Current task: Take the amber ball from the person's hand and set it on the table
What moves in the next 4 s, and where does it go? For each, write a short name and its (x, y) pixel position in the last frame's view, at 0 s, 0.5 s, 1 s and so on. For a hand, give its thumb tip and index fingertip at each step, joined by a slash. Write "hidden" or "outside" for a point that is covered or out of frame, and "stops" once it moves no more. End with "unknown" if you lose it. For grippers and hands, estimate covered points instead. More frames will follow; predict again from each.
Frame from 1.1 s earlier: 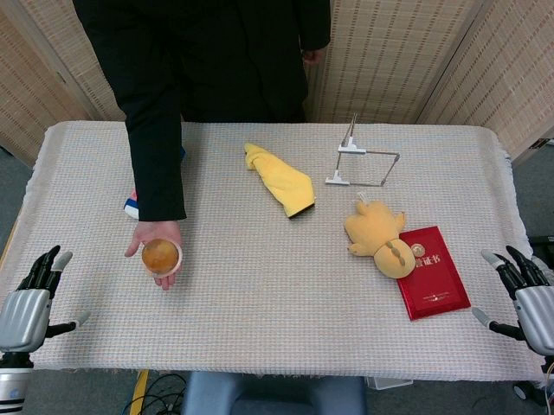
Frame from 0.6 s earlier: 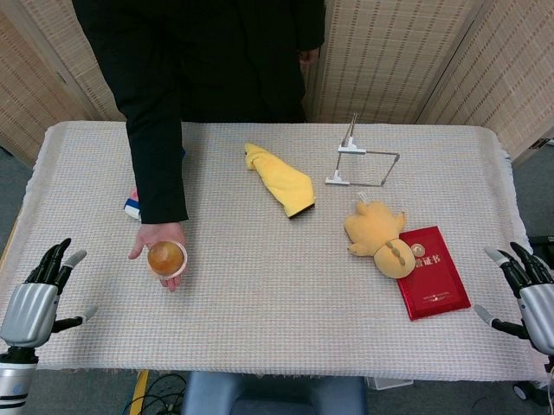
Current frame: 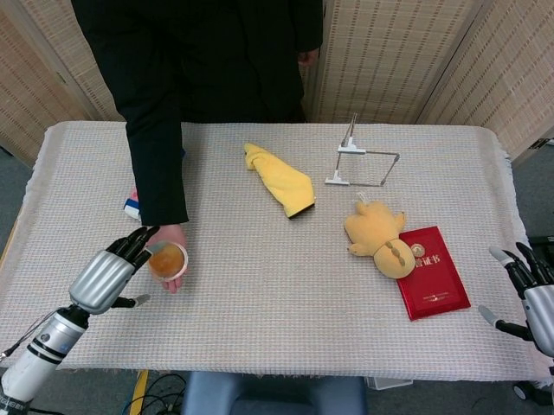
amber ball in clear cup: (167, 260) (169, 261) (171, 259) (165, 256) (157, 270) (165, 305) (186, 309) (192, 309) (192, 309)
left robot hand: (149, 297)/(164, 244) (164, 284)/(183, 238) (172, 276)/(183, 238) (166, 273)/(175, 238) (156, 288)/(167, 253) (165, 322)/(179, 289) (181, 325)/(202, 299) (171, 324)/(191, 293) (112, 320)/(116, 282)
human hand (outstretched) on the left: (132, 259)/(165, 288) (134, 259)/(166, 289) (136, 259)/(170, 288) (140, 259)/(173, 286) (142, 260)/(176, 285) (144, 260)/(180, 283) (145, 258)/(182, 277) (145, 254)/(178, 268) (148, 252)/(184, 267)

